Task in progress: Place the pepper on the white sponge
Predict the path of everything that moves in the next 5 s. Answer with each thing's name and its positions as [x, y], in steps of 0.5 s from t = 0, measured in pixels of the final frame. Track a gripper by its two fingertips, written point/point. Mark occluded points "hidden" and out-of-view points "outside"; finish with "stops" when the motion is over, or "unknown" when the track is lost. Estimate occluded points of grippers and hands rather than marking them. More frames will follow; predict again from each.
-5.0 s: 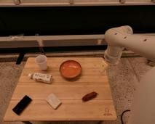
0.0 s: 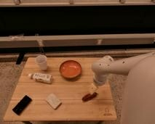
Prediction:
robot's right gripper: [91, 92]/[102, 82] [91, 93]/[102, 83] [91, 94]/[103, 84] [92, 94]/[104, 85] [92, 95]/[104, 86] [92, 95]/[104, 87] [91, 97]/[102, 87] [90, 100]/[99, 88] [89, 99]/[97, 87] [88, 99]/[95, 88] [91, 95]/[93, 92]

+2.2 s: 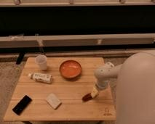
dark red pepper: [90, 97] [90, 97] [90, 97] [90, 97] [90, 97] [89, 95] [87, 93] [85, 92] [83, 92] [76, 93] [66, 94]
robot's right gripper: [92, 95]/[104, 87] [92, 95]/[104, 87] [91, 98]/[101, 88] [90, 99]/[98, 88] [88, 99]/[96, 87] [89, 97]/[94, 89] [91, 93]/[91, 92] [89, 92]/[90, 91] [88, 92]/[88, 91] [83, 92]/[83, 91] [72, 93]/[72, 92]

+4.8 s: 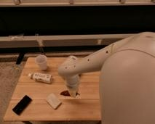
dark red pepper: [69, 94] [60, 96] [57, 97] [55, 99] [54, 100] [54, 101] [52, 102] [49, 104] [47, 104] [46, 103] [46, 103]
robot's right gripper: [76, 92]/[76, 91] [66, 95]/[66, 93] [63, 96]/[63, 95] [60, 96]/[60, 95] [60, 97]/[60, 96] [59, 98]/[59, 97] [58, 99]/[58, 98] [55, 101]/[55, 99] [52, 102]/[53, 100] [50, 100]/[50, 99] [51, 101]/[51, 99]

